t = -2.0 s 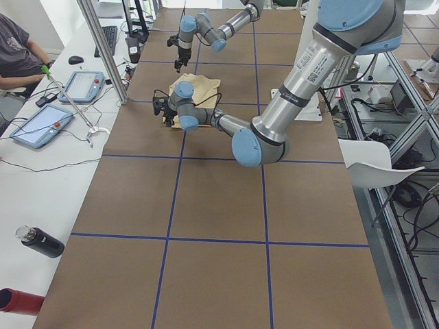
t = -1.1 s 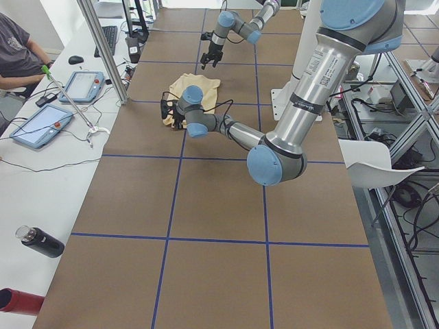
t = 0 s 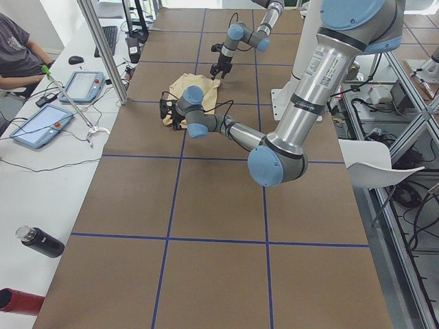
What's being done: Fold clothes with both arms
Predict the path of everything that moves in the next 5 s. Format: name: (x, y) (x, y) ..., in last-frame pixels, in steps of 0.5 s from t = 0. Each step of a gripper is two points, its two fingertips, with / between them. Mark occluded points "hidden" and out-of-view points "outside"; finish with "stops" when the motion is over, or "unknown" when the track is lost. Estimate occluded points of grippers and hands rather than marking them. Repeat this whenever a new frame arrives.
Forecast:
pale yellow shirt: (194, 98) (194, 98) (196, 97) (201, 95) (207, 93) (215, 91) (226, 92) stops
robot's left gripper: (172, 126)/(171, 119) (172, 126)/(171, 120) (171, 127)/(171, 120) (171, 127)/(170, 120) (171, 128)/(171, 121) (175, 123)/(175, 116) (190, 108)/(188, 101) (218, 110)/(215, 102) (229, 119)/(226, 113) (224, 120)/(221, 114) (220, 119)/(220, 119)
robot's right gripper: (212, 80)/(222, 78) (213, 81)/(221, 79) (213, 82)/(221, 80) (216, 82)/(218, 81) (221, 76)/(222, 75) (250, 73)/(250, 73) (270, 77)/(275, 73) (255, 68)/(265, 63) (239, 64)/(248, 59) (237, 66)/(246, 61) (236, 67)/(246, 62)

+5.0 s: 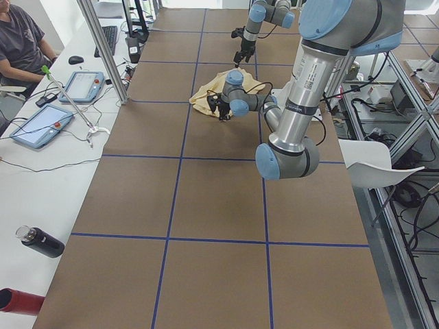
pale yellow shirt: (226, 93) (223, 97) (220, 100) (212, 110) (209, 114) stops
robot's left gripper: (220, 119)/(220, 119) (218, 118)/(218, 118) (198, 121)/(198, 121) (169, 130)/(169, 130) (163, 127)/(163, 120) (167, 125)/(168, 116) stops
robot's right gripper: (236, 68)/(246, 63) (236, 69)/(245, 64) (235, 69)/(245, 64) (234, 69)/(244, 64) (233, 74)/(242, 70) (230, 87)/(242, 85) (230, 95)/(243, 94) (234, 98)/(247, 96) (234, 98)/(247, 96) (234, 99)/(246, 97) (237, 100)/(243, 99)

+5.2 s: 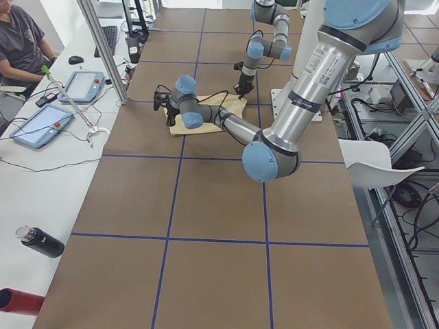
pale yellow shirt: (209, 114) (211, 113) (213, 111) (216, 110) (218, 110) (218, 110) (219, 110) (219, 110) (222, 109) (227, 108) (224, 109)
robot's left gripper: (168, 124)/(168, 115) (170, 123)/(170, 114) (194, 120)/(191, 110) (240, 119)/(234, 111) (257, 125)/(251, 117) (259, 126)/(253, 119) (258, 125)/(253, 118) (256, 125)/(252, 120) (255, 120)/(254, 120) (267, 106)/(266, 105) (257, 101)/(257, 101)
robot's right gripper: (239, 99)/(241, 99) (240, 97)/(240, 97) (249, 94)/(250, 94) (253, 93)/(254, 93) (254, 92)/(254, 92) (254, 92)/(254, 92) (254, 91)/(255, 91) (254, 91)/(254, 91) (254, 91)/(254, 91) (256, 85)/(257, 84) (242, 74)/(243, 74)

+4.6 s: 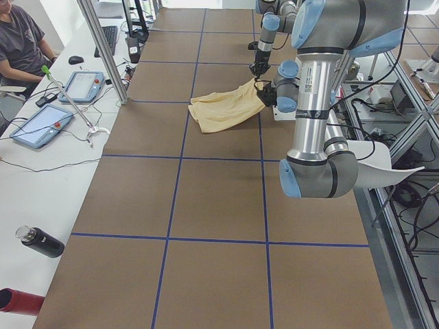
pale yellow shirt: (228, 108) (223, 110) (218, 112) (214, 113) (210, 113) (207, 114) stops
robot's left gripper: (267, 104)/(267, 103) (253, 101)/(253, 101) (235, 108)/(235, 108) (210, 114)/(210, 114) (198, 127)/(197, 126) (188, 138)/(185, 131) (181, 138)/(176, 123) (176, 146)/(179, 130) (168, 178)/(180, 163) (167, 207)/(182, 190) (163, 210)/(177, 190)
robot's right gripper: (255, 82)/(256, 82) (237, 74)/(238, 74) (217, 83)/(217, 83) (198, 89)/(199, 89) (190, 95)/(191, 94) (173, 91)/(184, 88) (167, 81)/(179, 77) (177, 53)/(185, 49) (191, 30)/(194, 24) (203, 14)/(202, 8) (207, 12)/(206, 7)

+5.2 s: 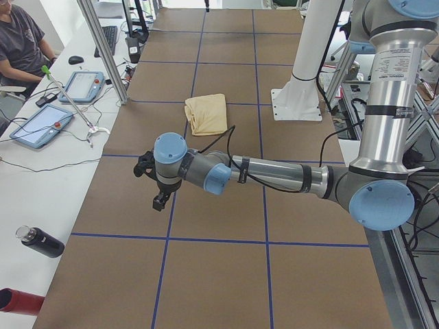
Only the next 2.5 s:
robot's left gripper: (162, 207)/(176, 187) (165, 205)/(178, 185) (165, 200)/(178, 181) (165, 198)/(178, 178) (167, 203)/(180, 183) (168, 207)/(181, 187)

